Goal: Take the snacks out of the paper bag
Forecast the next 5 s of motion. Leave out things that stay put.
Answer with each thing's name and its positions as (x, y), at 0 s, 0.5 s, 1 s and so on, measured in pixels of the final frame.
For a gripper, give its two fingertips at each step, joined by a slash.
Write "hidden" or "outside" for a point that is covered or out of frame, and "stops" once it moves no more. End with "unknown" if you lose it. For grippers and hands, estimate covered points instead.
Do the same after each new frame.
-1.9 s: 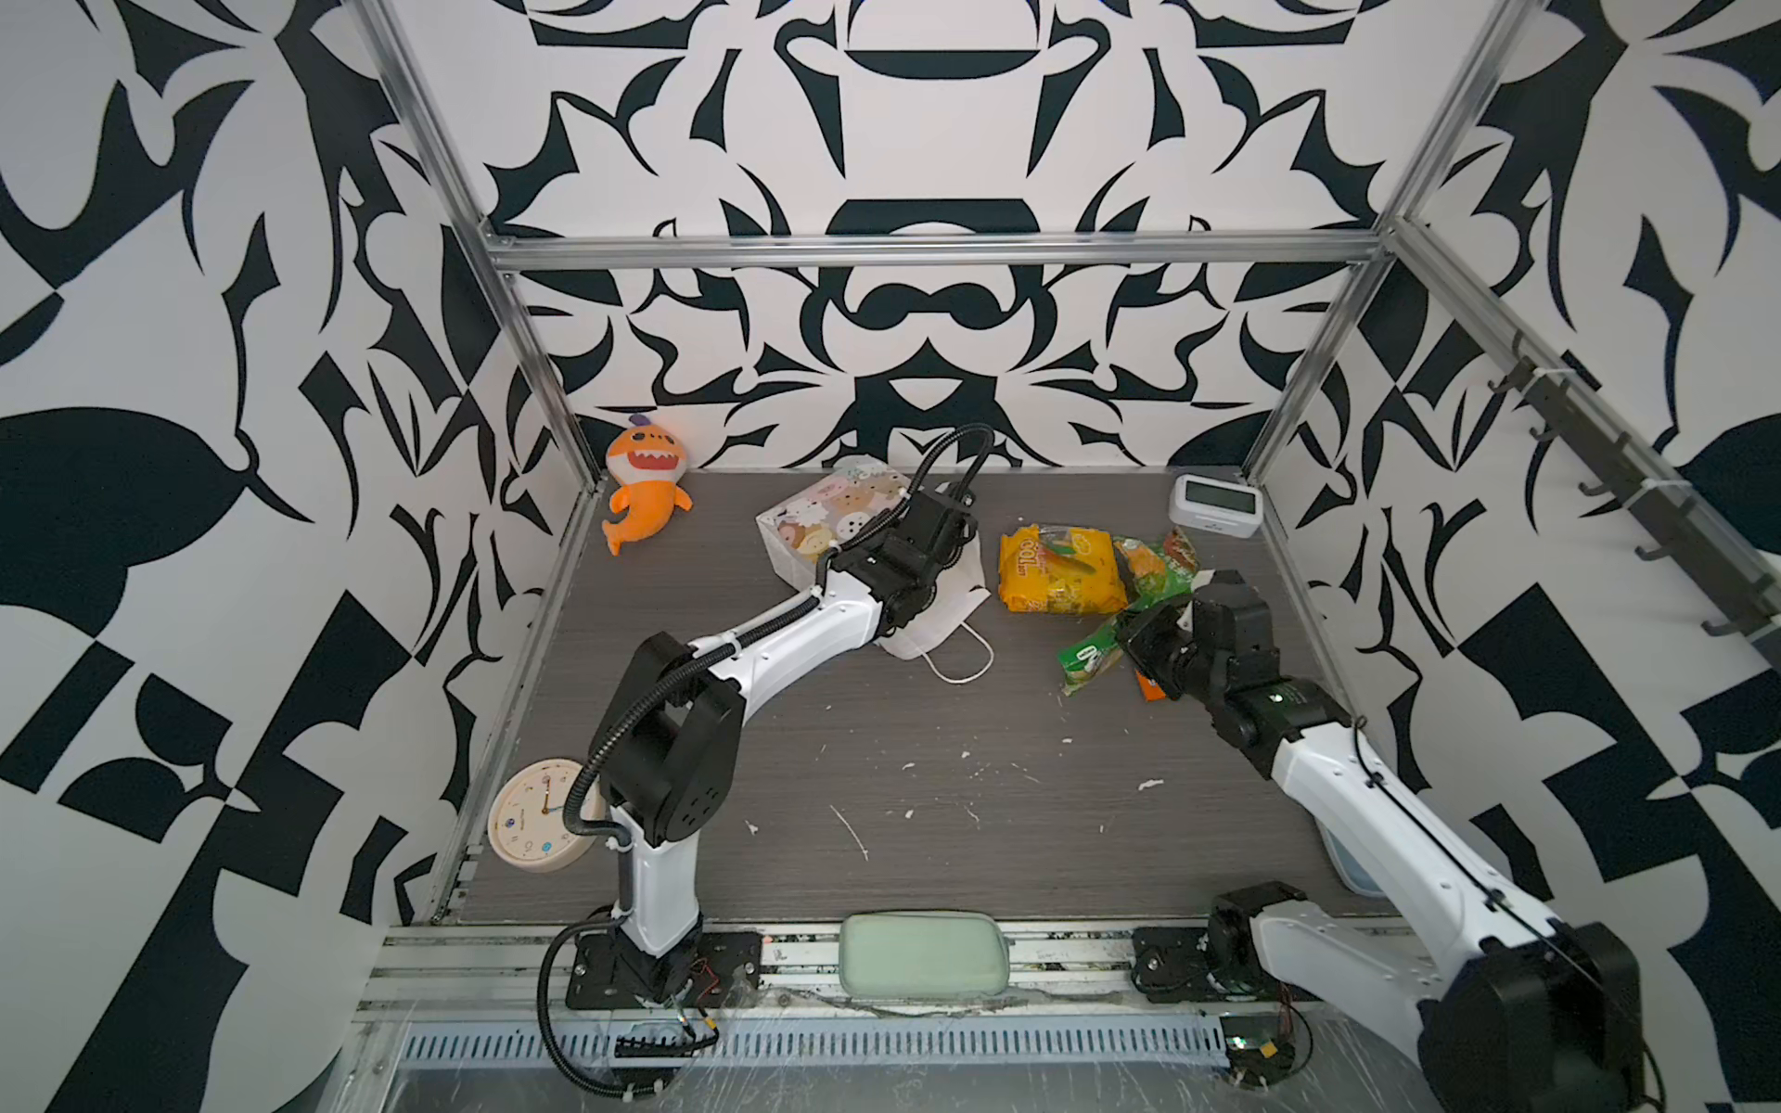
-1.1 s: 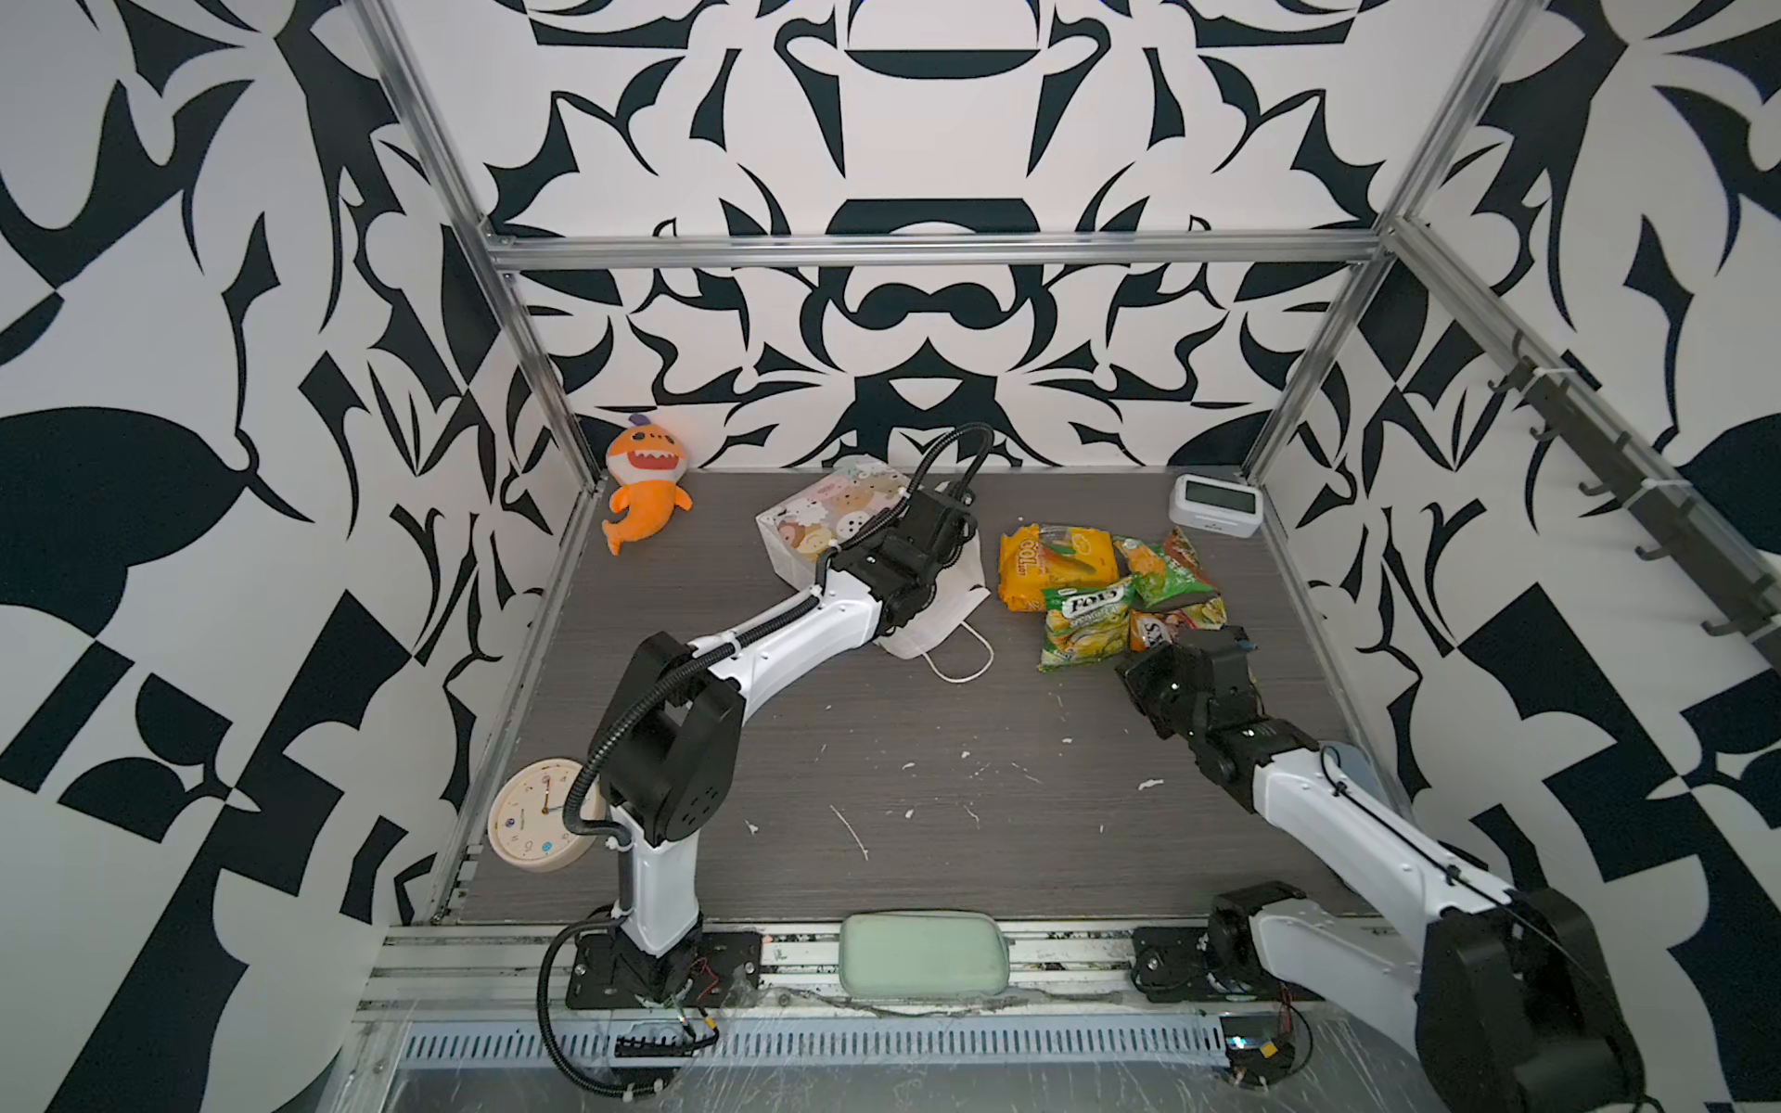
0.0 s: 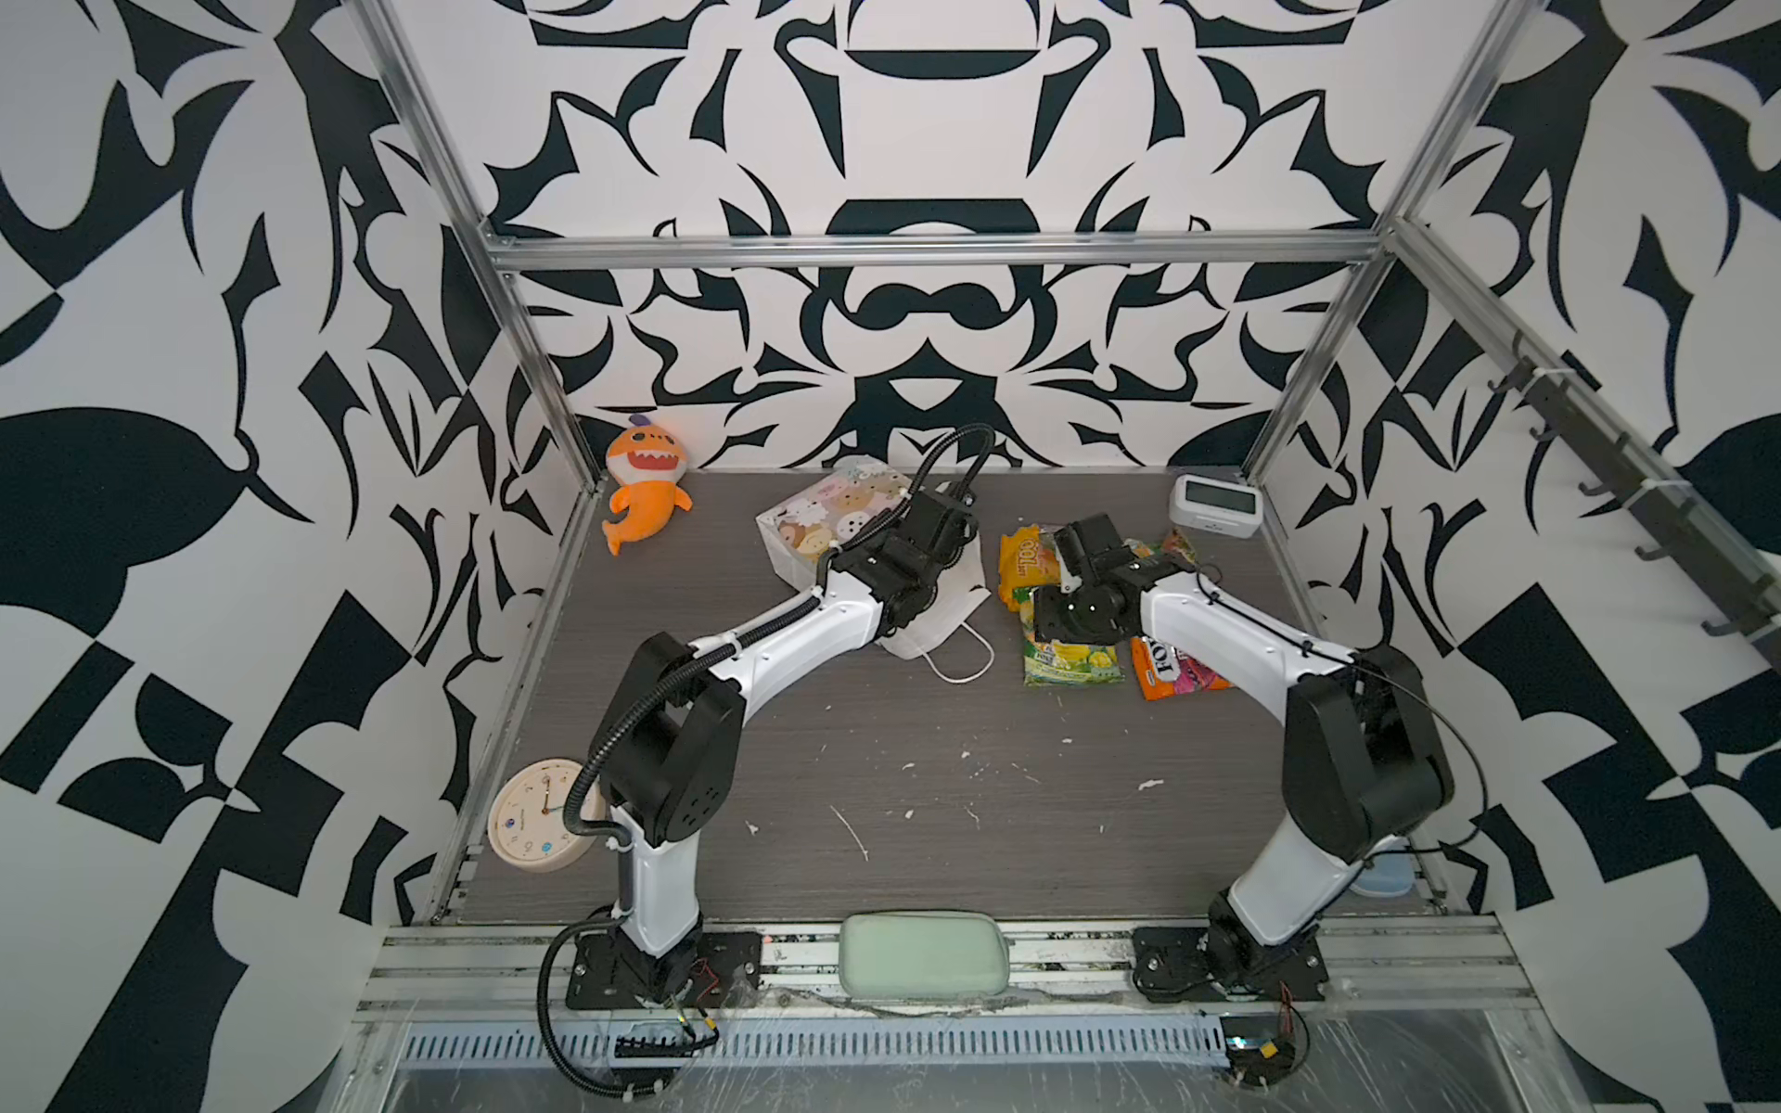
green Fox's candy bag: (1071, 637) (1069, 637) (1069, 637) (1069, 639) (1074, 662) (1080, 684) (1079, 680) (1080, 669) stops
robot's right gripper: (1036, 624)/(1074, 626) (1050, 659)/(1076, 660) (1057, 667)/(1086, 670) (1029, 609)/(1067, 611) (1046, 654)/(1077, 658) (1051, 651)/(1092, 654) (1051, 679)/(1087, 683) (1051, 666)/(1078, 664) (1059, 655)/(1102, 654) (1066, 703)/(1106, 710) (1071, 695)/(1106, 700)

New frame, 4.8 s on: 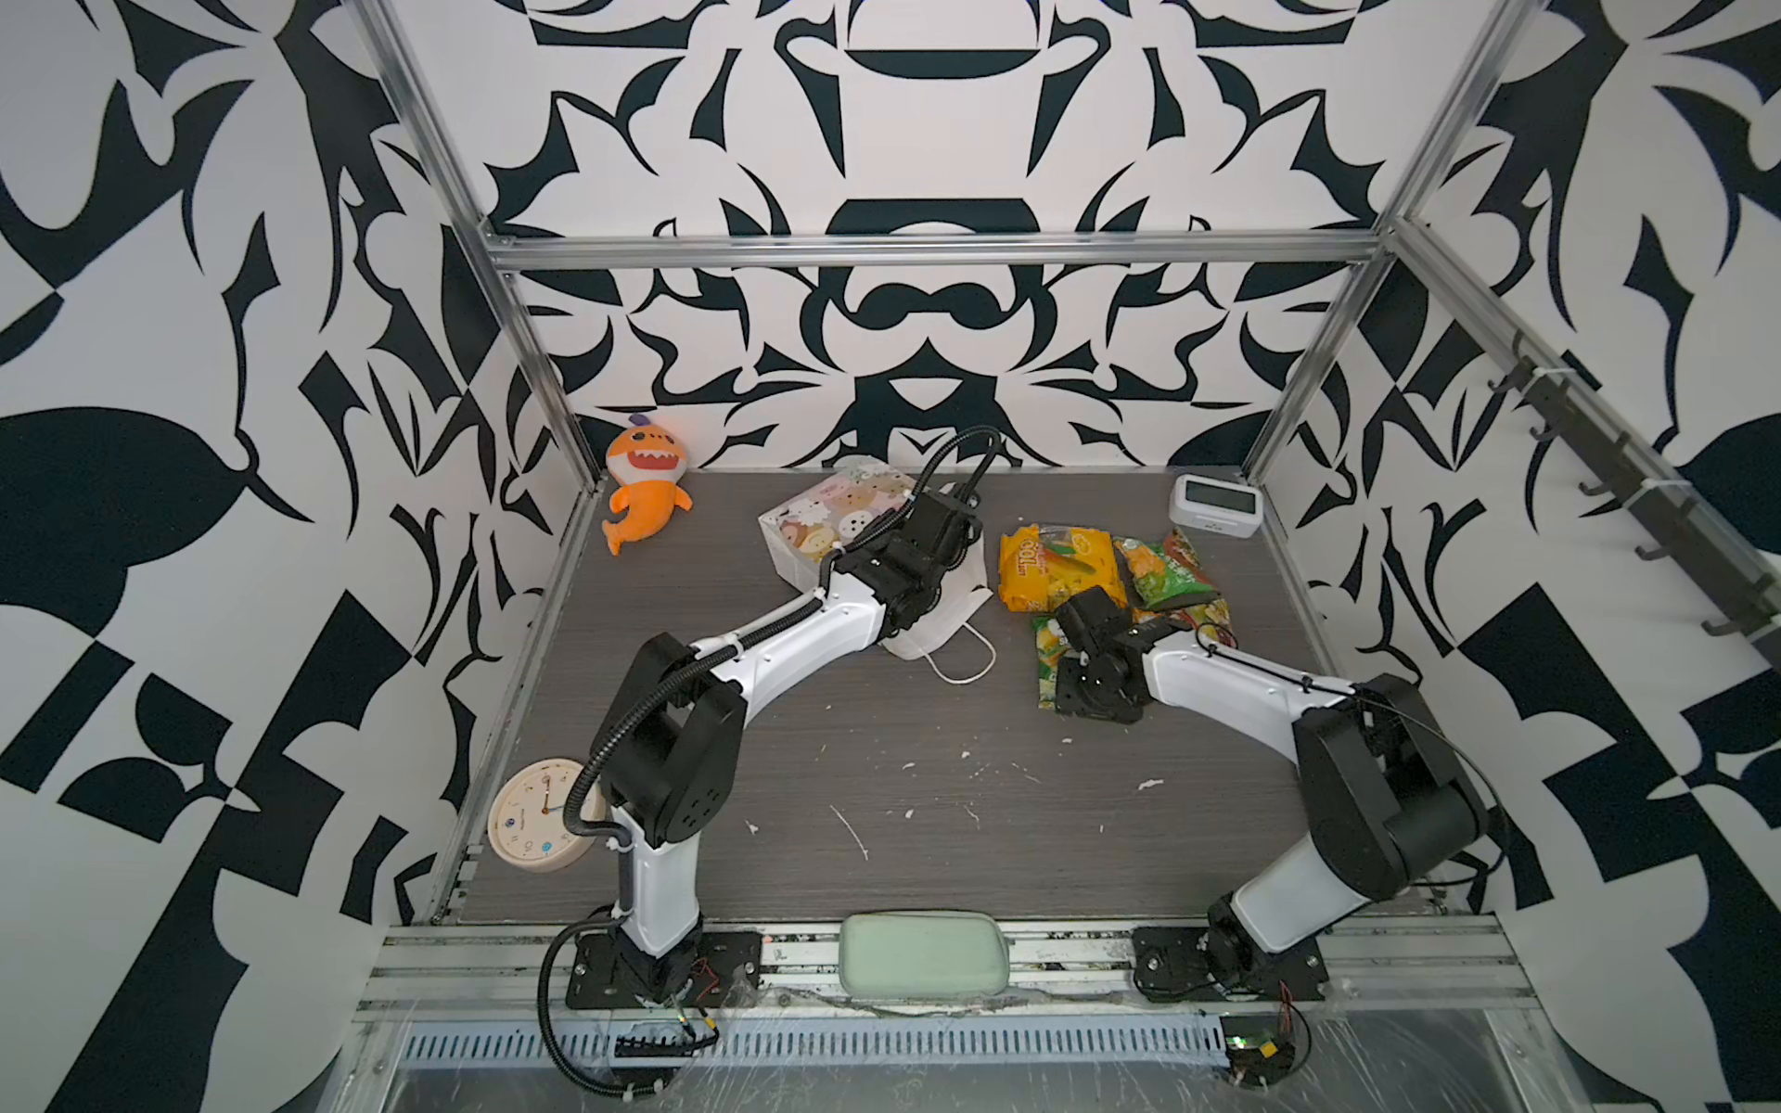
robot's right gripper: (1067, 701)/(1102, 706) (1079, 692)/(1114, 697) (1028, 605)/(1055, 613) (930, 593)/(950, 602) (914, 571)/(934, 586) (900, 562)/(922, 581) (902, 561)/(906, 566) (923, 579)/(923, 579) (937, 590)/(937, 590) (938, 606)/(949, 615) (903, 588)/(919, 605)

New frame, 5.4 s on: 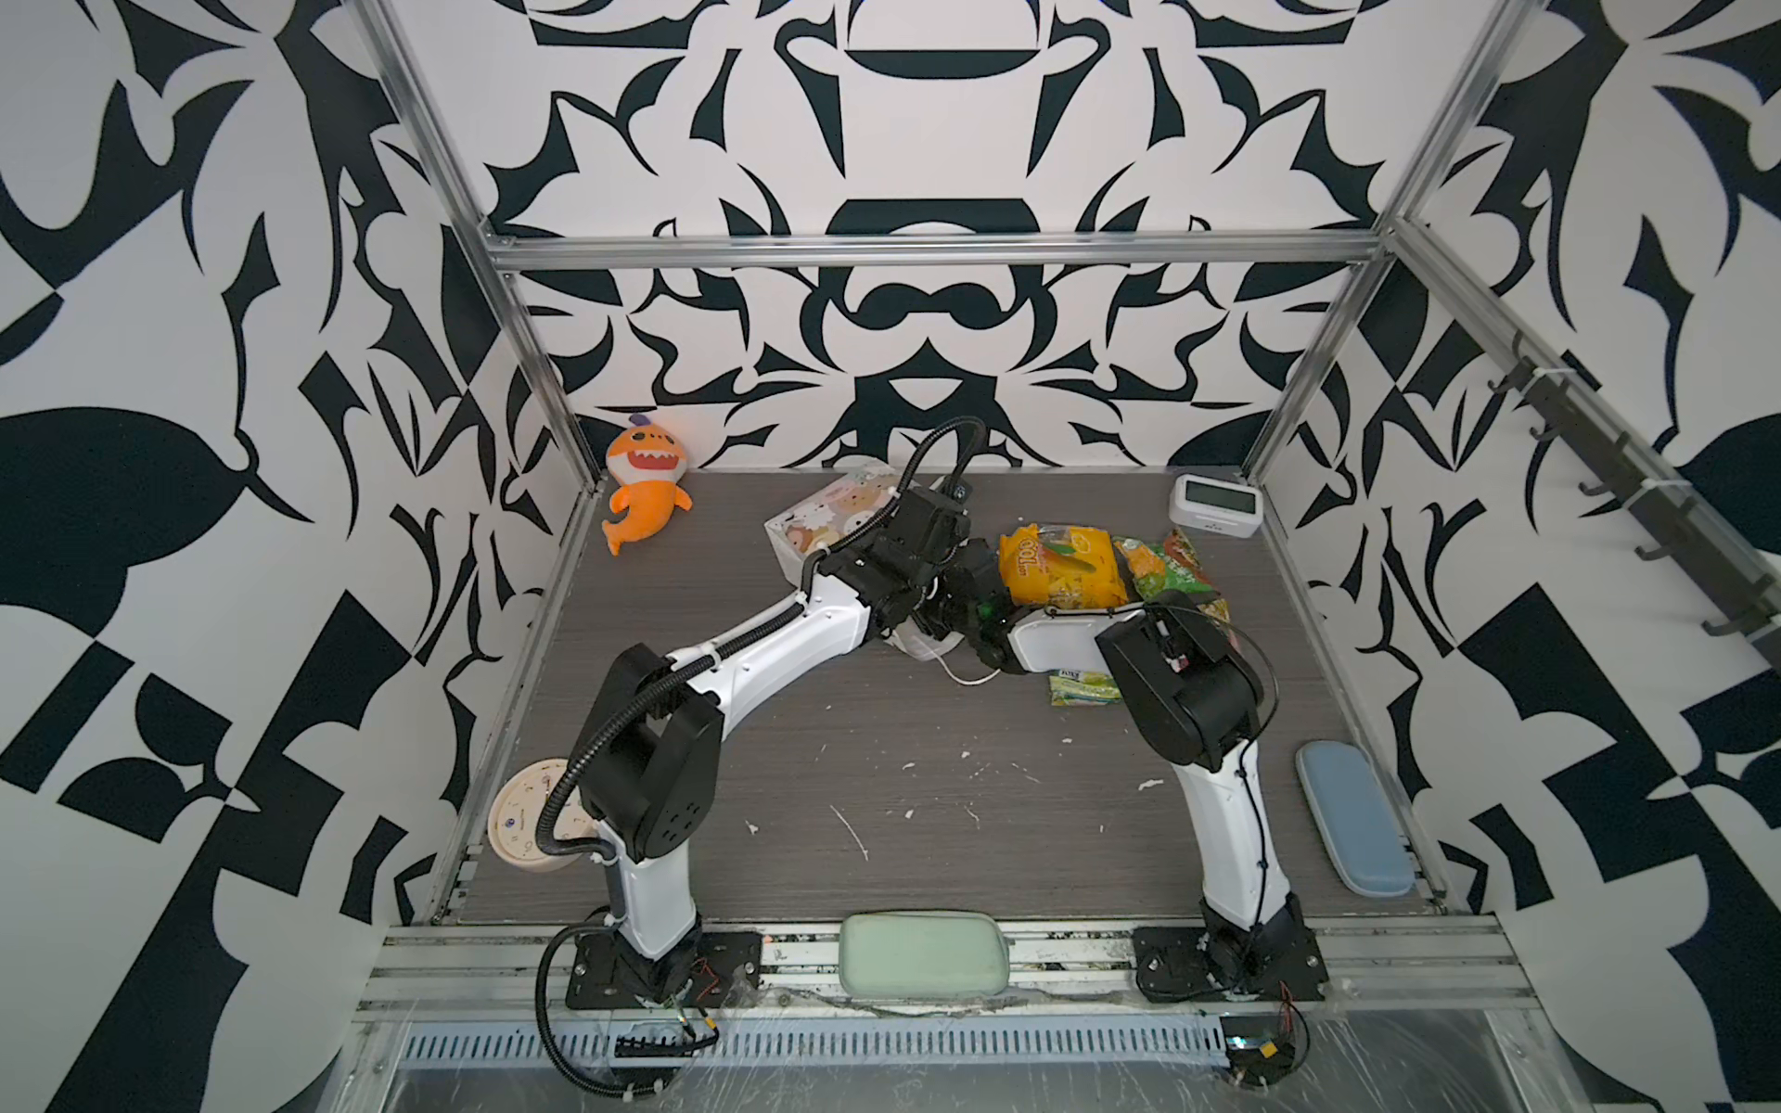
yellow snack bag: hidden hidden (925, 607) (940, 620) (938, 629) (937, 645) (931, 645) (926, 636) (946, 637) (998, 649) (1087, 692)
robot's left gripper: (899, 530)/(899, 531) (893, 533)/(895, 534) (886, 530)/(887, 531) (878, 531)/(879, 532) (876, 536)/(878, 537) (876, 537)/(877, 538) (877, 538)/(878, 539) (872, 537)/(874, 538) (871, 534)/(872, 535) (864, 529)/(865, 530) (860, 522)/(861, 523)
robot's right gripper: (889, 576)/(902, 595) (896, 582)/(896, 582) (930, 620)/(930, 620) (965, 632)/(965, 632) (956, 621)/(974, 636) (980, 640)/(1003, 663) (956, 653)/(978, 674) (929, 635)/(930, 636) (960, 634)/(960, 634) (1028, 637)/(1028, 637) (1117, 687)/(1117, 687)

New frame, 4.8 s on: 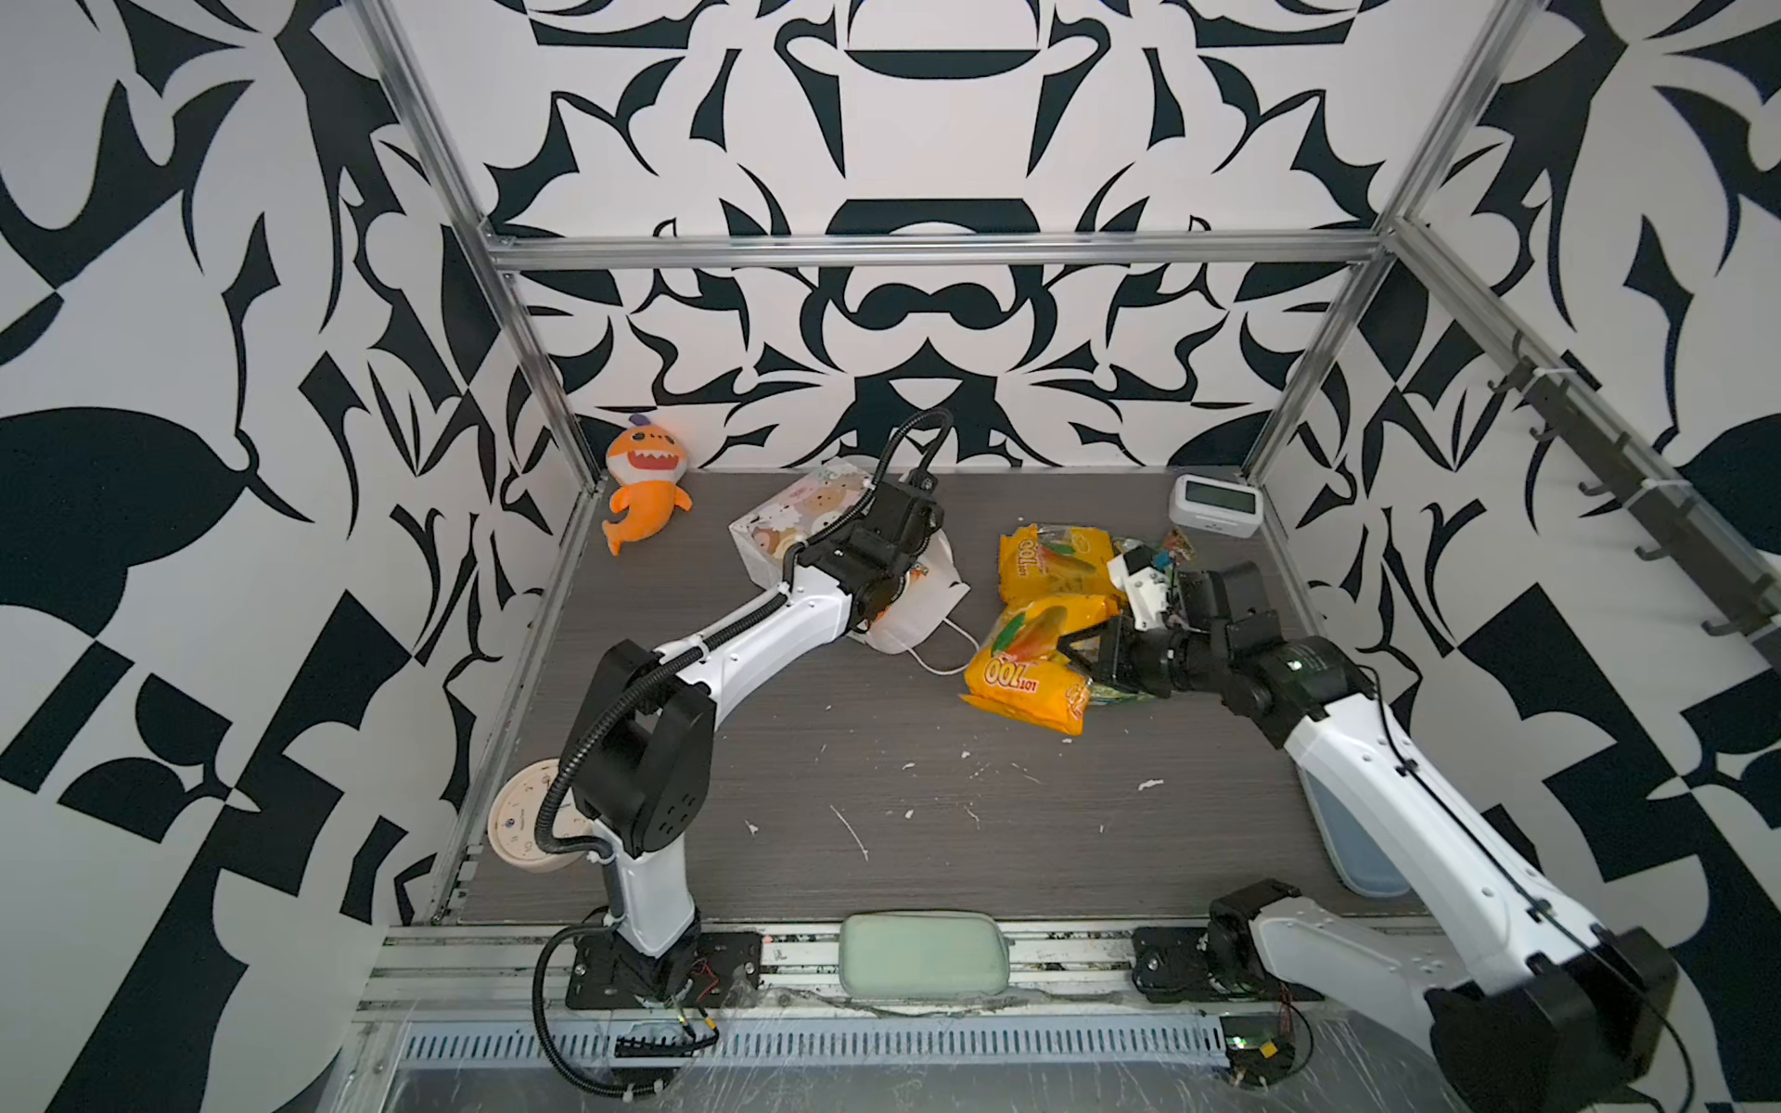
white patterned paper bag: (846, 554) (849, 554) (854, 556) (857, 559) (858, 559) (861, 560) (865, 562) (865, 562) (866, 563) (870, 564) (880, 567)
yellow snack bag: (1038, 662) (1160, 737) (1191, 757) (1181, 746) (1192, 760) (1205, 783) (1212, 798) (1211, 785) (1211, 758) stops
robot's right gripper: (1064, 653)/(1064, 653) (1187, 736)/(1187, 736) (1226, 757)/(1226, 757) (1221, 738)/(1235, 759) (1237, 762)/(1239, 764) (1234, 786)/(1265, 830) (1201, 782)/(1230, 822) (1196, 765)/(1224, 800) (1192, 734)/(1219, 767) (1207, 636)/(1220, 652) (962, 600)/(972, 603)

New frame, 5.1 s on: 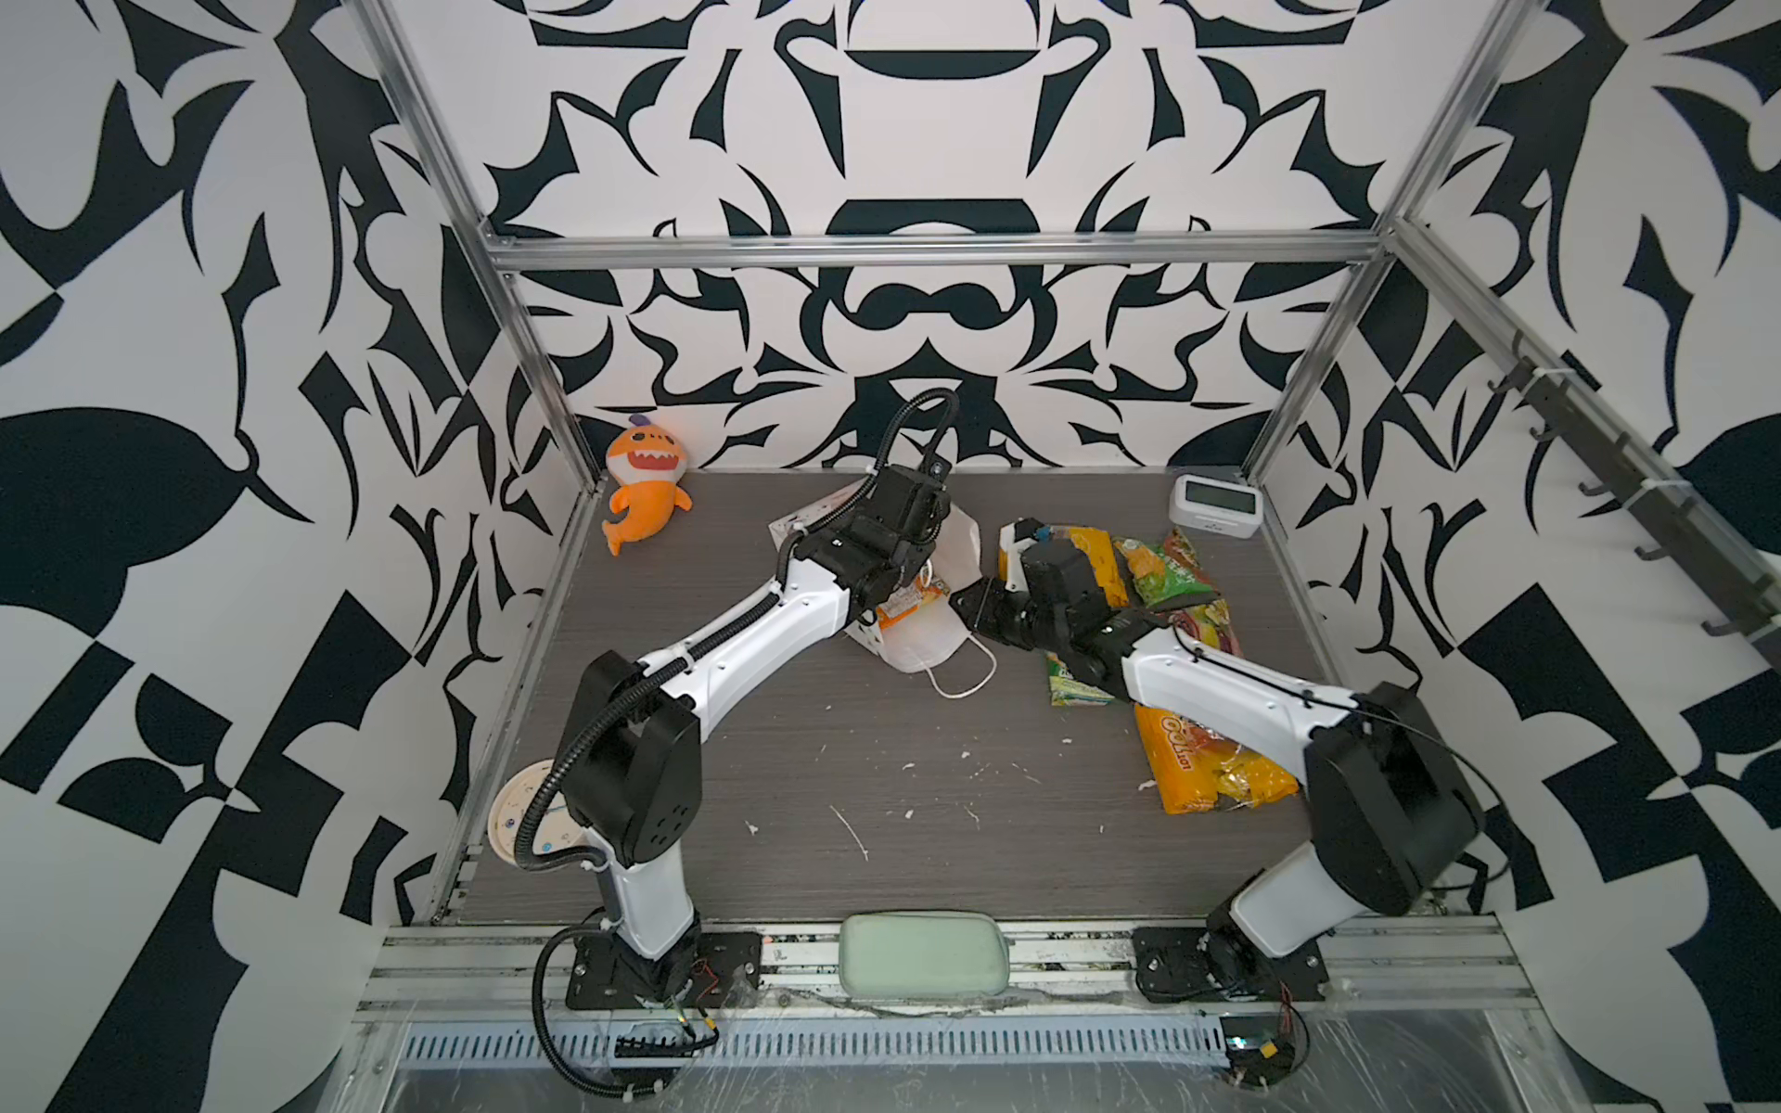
white patterned paper bag: (882, 568) (888, 570) (890, 570) (880, 565) (877, 565) (880, 566) (882, 568) (878, 566) (866, 560) (860, 549) (860, 534)
orange Fox's candy bag: (907, 598) (910, 601) (913, 607) hidden hidden (910, 607) (929, 621) (958, 629) (998, 641) (1019, 690) (1019, 757)
robot's left gripper: (892, 522)/(892, 523) (903, 527)/(904, 527) (913, 532)/(914, 533) (914, 537)/(915, 538) (907, 535)/(908, 536) (903, 532)/(904, 533) (891, 526)/(892, 527) (886, 525)/(888, 526) (888, 542)/(889, 543) (881, 541)/(882, 542) (817, 506)/(818, 506)
robot's right gripper: (952, 599)/(962, 603) (932, 612)/(947, 624) (919, 612)/(937, 631) (915, 602)/(922, 613) (915, 596)/(915, 596) (924, 609)/(924, 609) (954, 624)/(954, 624) (974, 616)/(974, 616) (1018, 622)/(1018, 622) (1041, 644)/(1041, 644) (1047, 699)/(1047, 699)

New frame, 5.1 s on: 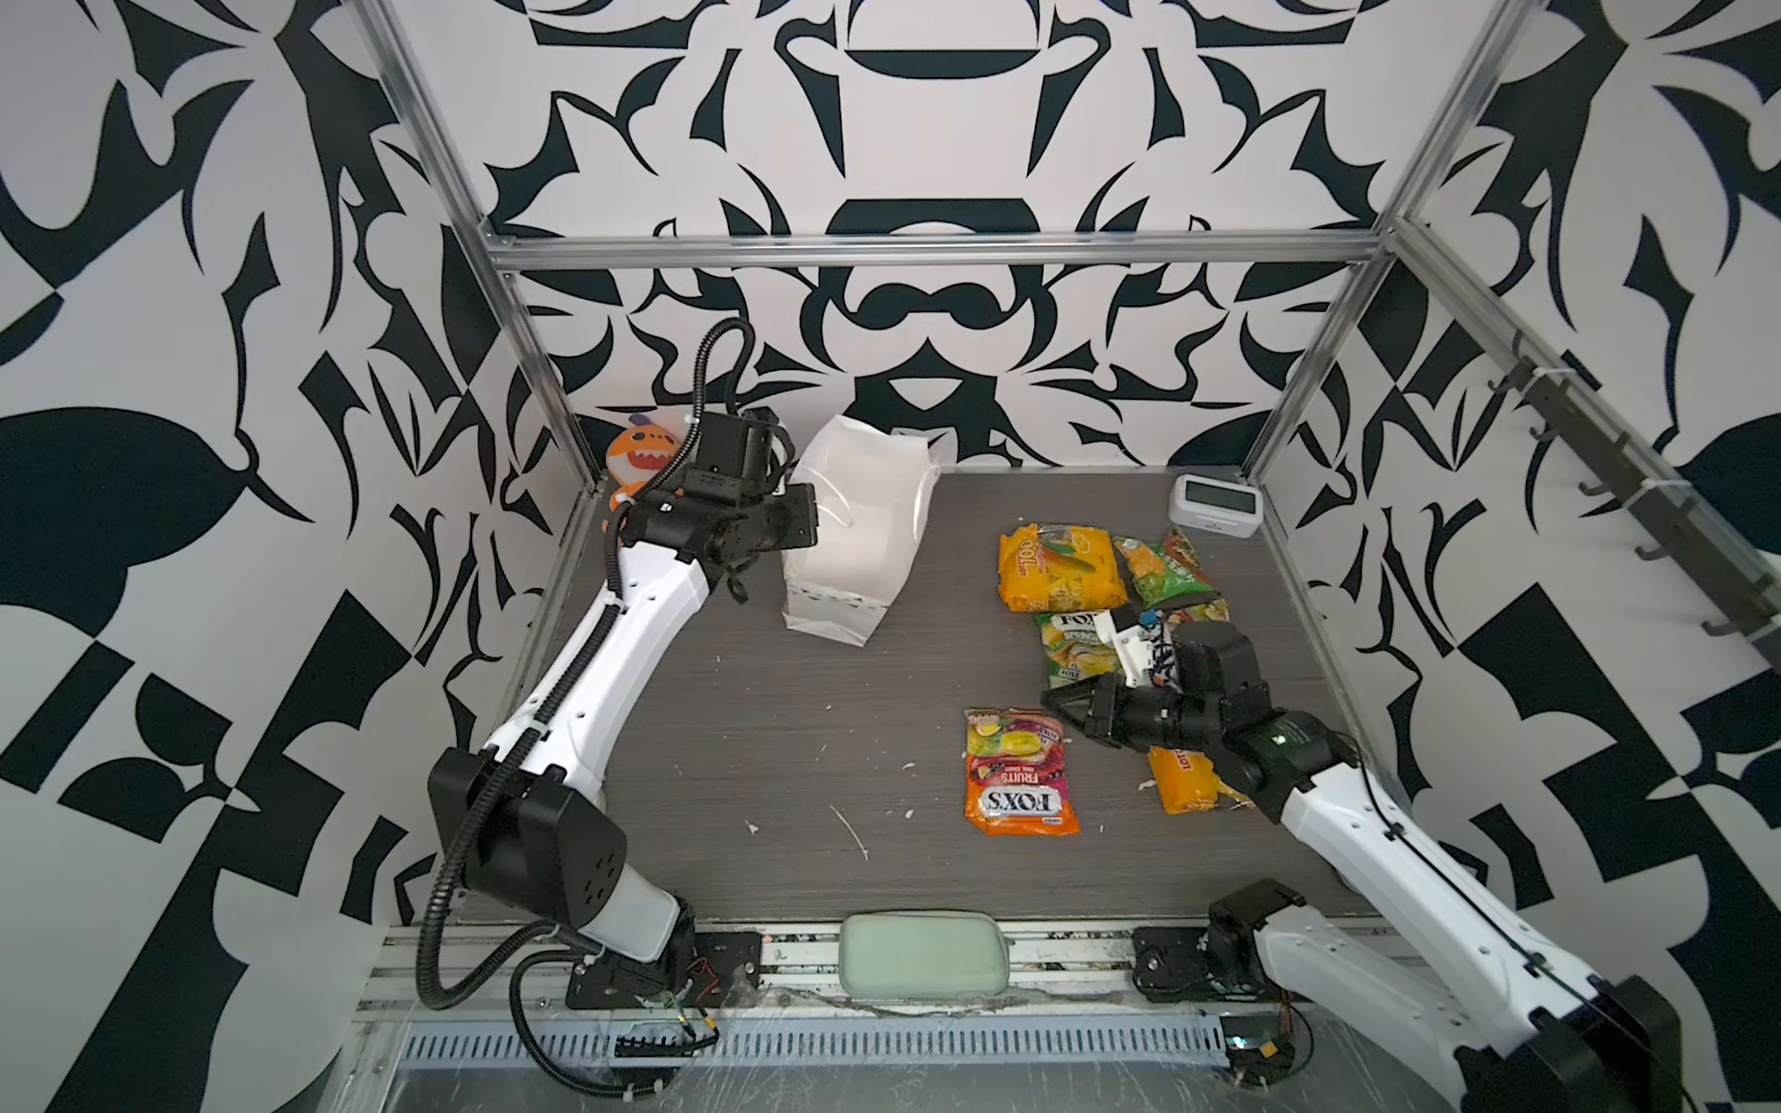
white patterned paper bag: (860, 531) (877, 579) (882, 584) (790, 653) (745, 703) (766, 673) (830, 624) (887, 584) (894, 585) (885, 600) (871, 612)
orange Fox's candy bag: (1019, 771) (1016, 771) (1016, 771) (1016, 771) (1019, 764) (1045, 761) (1076, 775) stops
robot's left gripper: (807, 515)/(808, 515) (823, 568)/(824, 568) (791, 568)/(842, 549) (766, 543)/(823, 532) (775, 561)/(815, 556) (790, 535)/(831, 531) (832, 503)/(867, 505) (856, 491)/(889, 493) (858, 493)/(910, 496) (864, 482)/(917, 483) (876, 477)/(925, 473)
robot's right gripper: (1045, 705)/(1045, 705) (1034, 729)/(1069, 730) (1023, 757)/(1069, 760) (1022, 762)/(1063, 765) (1031, 757)/(1044, 759) (1068, 759)/(1068, 759) (1113, 721)/(1138, 726) (994, 535)/(1015, 544) (932, 512)/(945, 516) (925, 510)/(925, 510) (885, 526)/(885, 526)

